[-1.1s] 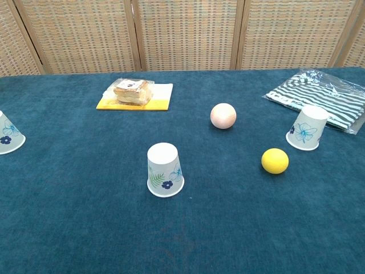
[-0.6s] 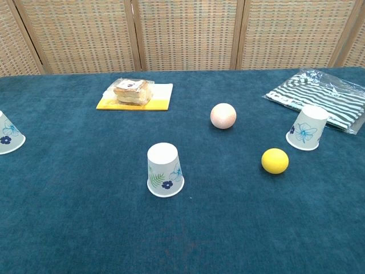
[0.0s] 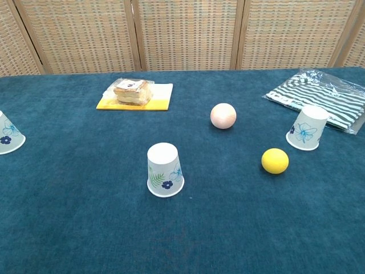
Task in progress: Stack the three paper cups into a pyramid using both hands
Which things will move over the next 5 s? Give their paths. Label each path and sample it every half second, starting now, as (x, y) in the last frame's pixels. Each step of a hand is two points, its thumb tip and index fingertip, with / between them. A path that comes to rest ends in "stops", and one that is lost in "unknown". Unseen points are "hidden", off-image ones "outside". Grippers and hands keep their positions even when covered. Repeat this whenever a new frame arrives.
white floral paper cup: (2, 132) (2, 132) (12, 130) (60, 127) (106, 153) (128, 171) (131, 170) stops
left robot hand: outside (0, 139)/(6, 117) (9, 137)/(15, 116) (56, 137)/(66, 111) (100, 164)/(115, 136) (121, 183)/(138, 154) (117, 173)/(141, 127) (109, 160)/(140, 88) outside outside outside
right robot hand: outside outside outside outside outside outside outside outside outside (339, 136)/(310, 92) (318, 131)/(301, 102)

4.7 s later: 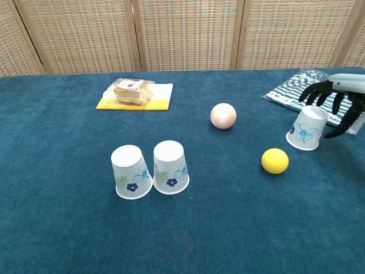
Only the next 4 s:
white floral paper cup: (307, 128) (306, 125) (296, 104) (232, 106) (174, 121) (151, 132) (149, 133) stops
right robot hand: (325, 136)/(299, 100) (314, 128)/(301, 104) (303, 107)/(291, 84) (241, 110)/(220, 85) (181, 125)/(157, 98) (157, 136)/(133, 108) (159, 140)/(124, 102) (172, 131)/(130, 88) (270, 96)/(226, 29)

